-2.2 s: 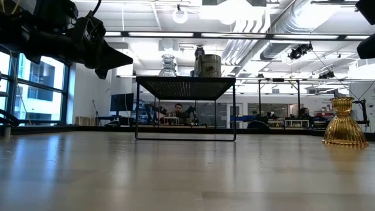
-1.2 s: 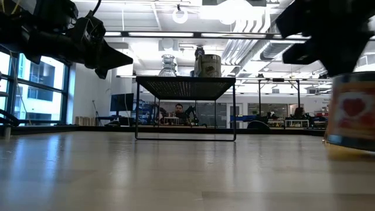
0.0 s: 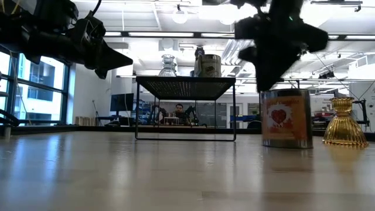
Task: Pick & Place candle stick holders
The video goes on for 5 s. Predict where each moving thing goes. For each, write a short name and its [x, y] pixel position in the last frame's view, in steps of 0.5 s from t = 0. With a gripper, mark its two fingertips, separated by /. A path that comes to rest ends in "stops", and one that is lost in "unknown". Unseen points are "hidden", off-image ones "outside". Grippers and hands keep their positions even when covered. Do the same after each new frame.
metal candle tin with orange heart label: [287, 118] [286, 118] [286, 118] [285, 118] [282, 118] [279, 118] [279, 118] [278, 118] [283, 106] [254, 46] [230, 44]
robot's right gripper: [265, 93]/[259, 93] [255, 53]/[254, 55] [216, 24]/[216, 25] [282, 45]/[282, 45] [323, 104]/[323, 104] [315, 101]/[315, 101] [293, 90]/[294, 92] [284, 101]/[284, 104] [281, 90]/[281, 90] [260, 39]/[260, 39] [232, 38]/[232, 38]

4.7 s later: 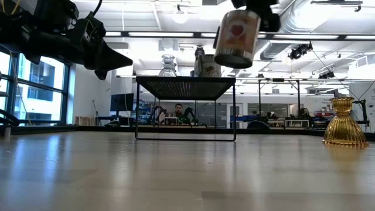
metal candle tin with orange heart label: [237, 39] [224, 49] [214, 56] stops
amber glass candlestick holder: [344, 123] [344, 123] [344, 123] [344, 123] [344, 123] [344, 123] [344, 123] [344, 123] [346, 123] [317, 110] [264, 104]
robot's right gripper: [244, 31]/[244, 31] [226, 45]/[226, 45] [223, 47]/[223, 48] [217, 46]/[218, 47] [217, 45]/[219, 47] [275, 40]/[275, 40] [330, 79]/[329, 81] [341, 94]/[339, 96] [351, 112]/[349, 111] [323, 87]/[323, 87] [271, 85]/[270, 85]

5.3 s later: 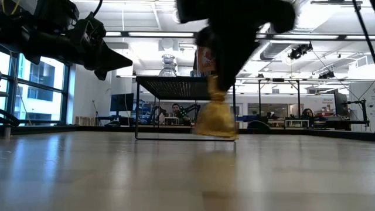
amber glass candlestick holder: [217, 108] [203, 114] [192, 118] [192, 118] [192, 118] [192, 118] [192, 118] [191, 118] [185, 115] [176, 108] [168, 38]
robot's left gripper: [133, 63]/[133, 63] [132, 66]/[132, 66] [132, 66]/[132, 66] [132, 66]/[132, 66] [132, 68]/[132, 68] [139, 58]/[139, 58] [159, 72]/[160, 70] [195, 76]/[196, 74] [193, 99]/[194, 100] [181, 90]/[181, 91] [164, 19]/[164, 19]
robot's right gripper: [226, 89]/[225, 89] [202, 103]/[199, 101] [197, 75]/[190, 75] [215, 31]/[214, 32] [249, 22]/[249, 22] [258, 57]/[258, 58] [259, 60]/[259, 60] [259, 62]/[259, 62] stops

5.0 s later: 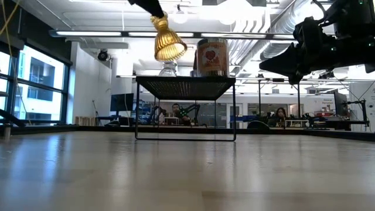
amber glass candlestick holder: [168, 38] [169, 57] [167, 60] [165, 61] stops
robot's left gripper: [164, 19]/[164, 19] [166, 39]/[166, 39] [165, 47]/[165, 47] [165, 48]/[166, 47] [170, 46]/[171, 45] [160, 9]/[160, 7] [125, 33]/[125, 32] [108, 52]/[108, 51] [97, 55]/[97, 55] [100, 59]/[100, 59] [102, 63]/[102, 63]
robot's right gripper: [259, 65]/[259, 65] [259, 66]/[259, 66] [259, 67]/[259, 67] [259, 67]/[259, 67] [259, 67]/[259, 67] [259, 65]/[259, 65] [263, 70]/[263, 70] [277, 59]/[277, 59] [284, 64]/[284, 64] [283, 66]/[283, 66] [283, 71]/[283, 72]

